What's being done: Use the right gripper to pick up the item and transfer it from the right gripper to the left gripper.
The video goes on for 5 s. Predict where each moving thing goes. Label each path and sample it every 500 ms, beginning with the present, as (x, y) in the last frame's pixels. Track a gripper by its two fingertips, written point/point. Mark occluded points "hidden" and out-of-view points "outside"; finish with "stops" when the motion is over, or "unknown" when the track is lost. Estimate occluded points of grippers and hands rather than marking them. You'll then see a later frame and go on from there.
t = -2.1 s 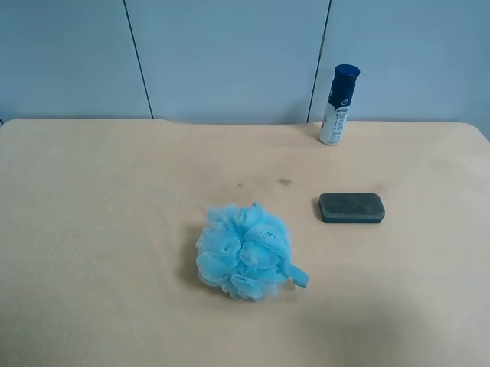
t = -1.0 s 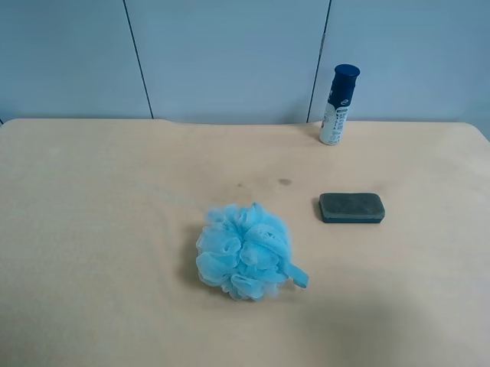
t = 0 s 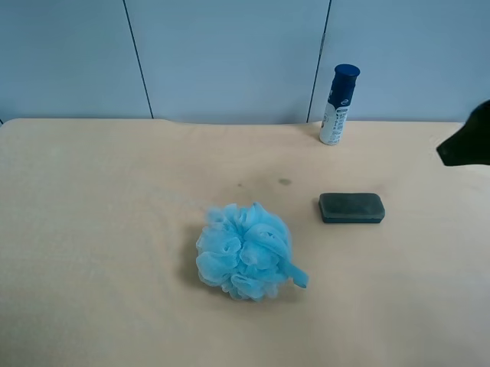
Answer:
right gripper: (443, 163)/(438, 150) (401, 190)/(399, 174) (360, 217)/(361, 197) (384, 221)/(381, 199) (389, 225)/(385, 202) (388, 228)/(383, 198) (373, 231)/(365, 188) (365, 234)/(355, 188) (363, 231)/(355, 194) (365, 228)/(359, 199) (362, 216)/(359, 190)

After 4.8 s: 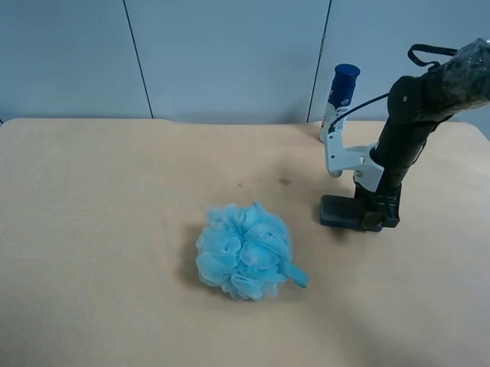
dark rectangular eraser: (351, 213) (342, 185) (293, 194) (274, 194) (252, 191) (226, 183) (200, 174) (186, 169) (162, 177) (127, 169) (101, 165)
right gripper: (366, 227)/(360, 200) (353, 202)/(356, 177) (306, 212)/(309, 185) (291, 215)/(291, 185) (273, 215)/(272, 182) (250, 210)/(250, 173) (227, 205)/(228, 164) (215, 201)/(216, 157) (195, 212)/(196, 162) (163, 210)/(169, 155) (140, 207)/(151, 152)
left gripper: outside outside outside outside outside outside outside (47, 187)/(0, 218) (79, 144)/(56, 198) (84, 121)/(73, 190) (84, 112)/(70, 181)

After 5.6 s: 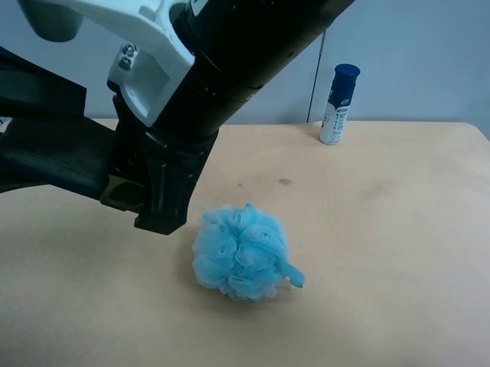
dark rectangular eraser: (74, 161) (85, 148) (86, 148) (94, 142) (103, 136) (105, 135) (105, 135) (106, 140) stops
right gripper: (116, 205)/(132, 150) (122, 199)/(138, 142) (122, 199)/(139, 141) (130, 218)/(146, 134) (138, 237)/(153, 127) (231, 239)/(238, 130) (339, 234)/(356, 121) (470, 307)/(481, 183) outside outside outside
left gripper: (84, 105)/(65, 170) (83, 135)/(70, 162) (83, 136)/(70, 161) (83, 130)/(71, 157) (84, 124)/(72, 152) (84, 123)/(73, 151) (84, 123)/(73, 151) (83, 128)/(72, 156) stops

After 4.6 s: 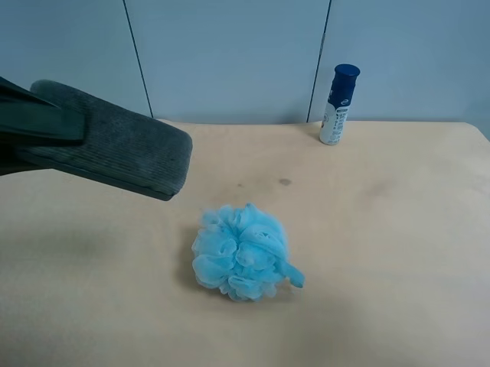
dark rectangular eraser: (106, 140) (106, 140) (105, 135) (105, 131) (103, 119) (101, 102) (114, 123) (121, 153) (119, 165) (112, 176) (105, 183)
left gripper: (83, 128)/(72, 156) (83, 128)/(72, 156) (84, 123)/(73, 152) (85, 119)/(74, 147) (86, 107)/(75, 134) (88, 90)/(78, 114) (109, 115)/(97, 130) (123, 148)/(110, 158) (124, 161)/(111, 170) (127, 164)/(99, 177) (129, 153)/(83, 170)

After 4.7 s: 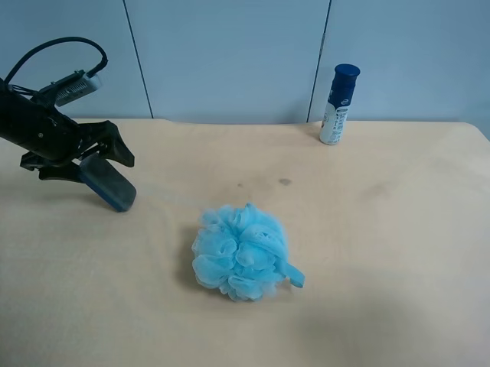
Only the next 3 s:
dark rectangular eraser: (107, 183) (103, 184) (96, 191) (91, 198) stops
left gripper: (132, 162)/(89, 180) (127, 147)/(78, 163) (98, 137)/(39, 148) outside outside outside outside

